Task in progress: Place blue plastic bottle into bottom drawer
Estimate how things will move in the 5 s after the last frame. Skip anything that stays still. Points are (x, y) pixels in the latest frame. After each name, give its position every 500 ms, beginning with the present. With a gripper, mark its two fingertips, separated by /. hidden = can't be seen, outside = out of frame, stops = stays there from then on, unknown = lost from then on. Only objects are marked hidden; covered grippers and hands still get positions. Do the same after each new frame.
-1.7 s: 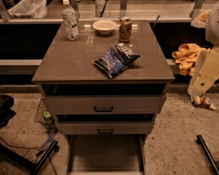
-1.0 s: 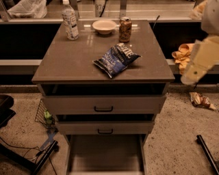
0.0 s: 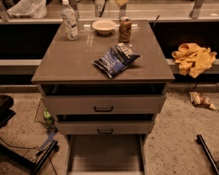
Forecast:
robot gripper with yellow fingers: (119, 5)/(117, 2) (106, 4)/(103, 2) (92, 3)/(89, 2) (87, 7)/(84, 5) (80, 14)/(78, 11) (76, 19)/(74, 16) (74, 20)/(73, 17) (70, 22)/(70, 18) (66, 25)/(67, 20) (62, 26)/(65, 20) (59, 27)/(63, 21)

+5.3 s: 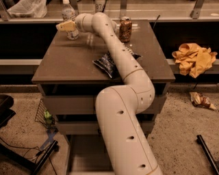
clear plastic water bottle: (70, 22) (70, 22) (68, 22) (67, 22) (68, 17) (69, 13) hidden hidden hidden (92, 18) (109, 55)
robot gripper with yellow fingers: (57, 27)/(62, 20) (59, 25)/(64, 20) (61, 24)/(65, 20) (60, 24)/(64, 20) (60, 20)/(64, 16) (61, 16)/(65, 12) outside outside outside (79, 19)/(91, 14) (95, 61)/(110, 51)

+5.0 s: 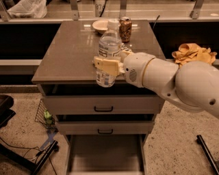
clear plastic water bottle: (109, 55) (108, 57) (102, 71) (102, 101) (103, 130) (104, 136) (102, 142) (104, 149) (105, 153) stops
robot gripper with yellow fingers: (95, 61)/(110, 51) (94, 63)/(109, 54) (89, 77)/(104, 67) (91, 107)/(105, 95) (93, 136)/(106, 123) (94, 142)/(107, 129) (93, 148)/(105, 135) (96, 155)/(107, 141) (99, 159)/(107, 145) stops

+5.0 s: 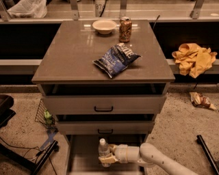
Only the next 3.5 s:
clear plastic water bottle: (104, 153) (99, 155) (95, 155) (94, 155) (94, 156) (94, 157) (94, 157) (95, 155)
robot gripper with yellow fingers: (99, 158)/(107, 146) (94, 161)/(101, 148) (91, 161)/(98, 148) (90, 160)/(97, 147) (90, 162)/(97, 149) (90, 163)/(96, 151) (90, 163)/(96, 151) (91, 165)/(97, 149)

